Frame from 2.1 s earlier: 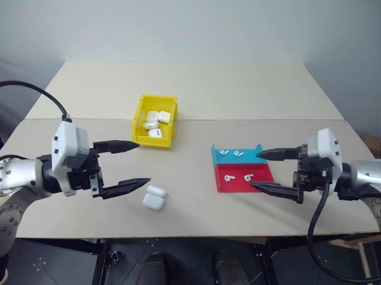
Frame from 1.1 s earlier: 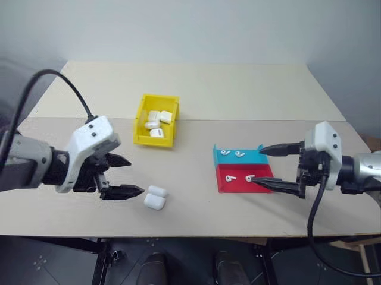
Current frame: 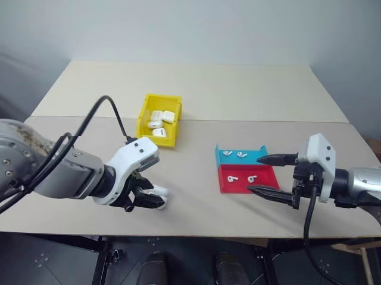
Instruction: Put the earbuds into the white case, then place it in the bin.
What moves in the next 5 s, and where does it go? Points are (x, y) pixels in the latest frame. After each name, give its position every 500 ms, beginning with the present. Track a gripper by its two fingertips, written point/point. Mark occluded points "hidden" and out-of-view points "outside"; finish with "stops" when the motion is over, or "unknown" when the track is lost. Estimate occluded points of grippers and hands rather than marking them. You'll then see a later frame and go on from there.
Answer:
white earbud charging case: (155, 198) hidden hidden (146, 188) (145, 186) (145, 185) (145, 185) (145, 185) (145, 185) (145, 185) (149, 182)
left gripper: (153, 187)/(165, 203) (168, 202)/(174, 212) (167, 200)/(173, 210) (154, 193)/(159, 203) (139, 192)/(145, 202) (131, 180)/(139, 199) (130, 167)/(137, 196) (136, 170)/(138, 200) (140, 174)/(140, 202) (142, 176)/(142, 199) (150, 171)/(150, 195)

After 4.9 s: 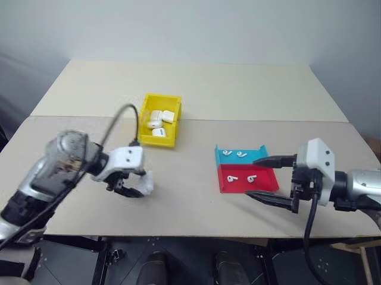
white earbud charging case: (145, 183) (168, 176) (192, 168) (207, 163) (205, 162) (207, 149) (212, 138) (216, 134) (220, 131) (219, 129) (207, 123)
white earbud: (249, 178) (249, 178) (249, 178) (249, 178) (249, 178) (252, 132) (247, 105) (234, 110) (220, 114) (222, 118) (211, 115)
left gripper: (146, 173)/(144, 195) (169, 165)/(172, 191) (192, 157)/(199, 187) (206, 152)/(216, 185) (203, 151)/(214, 183) (205, 140)/(217, 171) (210, 131)/(222, 160) (215, 128)/(226, 156) (219, 125)/(231, 153) (218, 124)/(230, 151) (206, 118)/(218, 144)
right gripper: (252, 163)/(245, 192) (252, 163)/(247, 188) (252, 164)/(250, 184) (251, 167)/(250, 183) (248, 173)/(248, 182) (251, 129)/(248, 135) (246, 100)/(242, 105) (233, 103)/(228, 109) (219, 107)/(214, 113) (226, 105)/(218, 118) (248, 106)/(240, 124)

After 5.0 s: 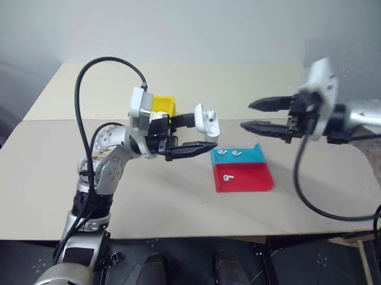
white earbud charging case: (207, 123) (207, 122) (202, 125) (200, 124) (198, 126) (200, 123) (209, 122) (219, 121) (220, 122) (222, 126) (225, 129)
white earbud: (211, 115) (211, 113) (205, 117) (203, 116) (201, 118) (204, 115) (213, 114) (224, 112) (225, 114) (227, 118) (229, 121)
white earbud: (239, 154) (239, 154) (238, 153) (235, 153) (235, 153) (244, 131) (259, 100) (243, 104) (224, 120) (227, 124) (230, 129)
left gripper: (206, 118)/(218, 144) (206, 118)/(218, 144) (201, 120)/(214, 146) (199, 119)/(213, 145) (198, 121)/(211, 146) (200, 118)/(213, 144) (208, 117)/(221, 144) (218, 117)/(232, 144) (218, 118)/(232, 144) (221, 122)/(233, 146) (224, 125)/(235, 148)
right gripper: (248, 106)/(240, 124) (232, 134)/(235, 150) (234, 144)/(236, 156) (232, 148)/(233, 157) (233, 150)/(233, 156) (243, 127)/(241, 134) (260, 95)/(255, 102) (244, 97)/(238, 104) (226, 108)/(220, 116) (224, 103)/(220, 109) (222, 98)/(220, 102)

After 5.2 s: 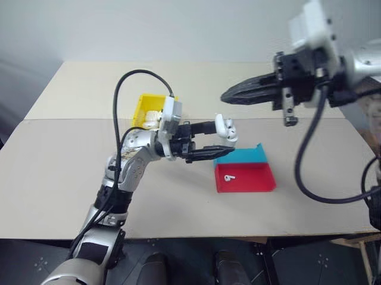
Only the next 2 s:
white earbud charging case: (226, 131) (228, 134) (206, 114) (173, 105) (156, 114)
left gripper: (225, 126)/(235, 148) (227, 127)/(235, 151) (203, 108)/(215, 130) (167, 101)/(182, 116) (146, 102)/(168, 109)
right gripper: (221, 96)/(220, 99) (221, 119)/(221, 122) (241, 120)/(241, 123) (237, 123)/(237, 125) (229, 125)/(229, 127)

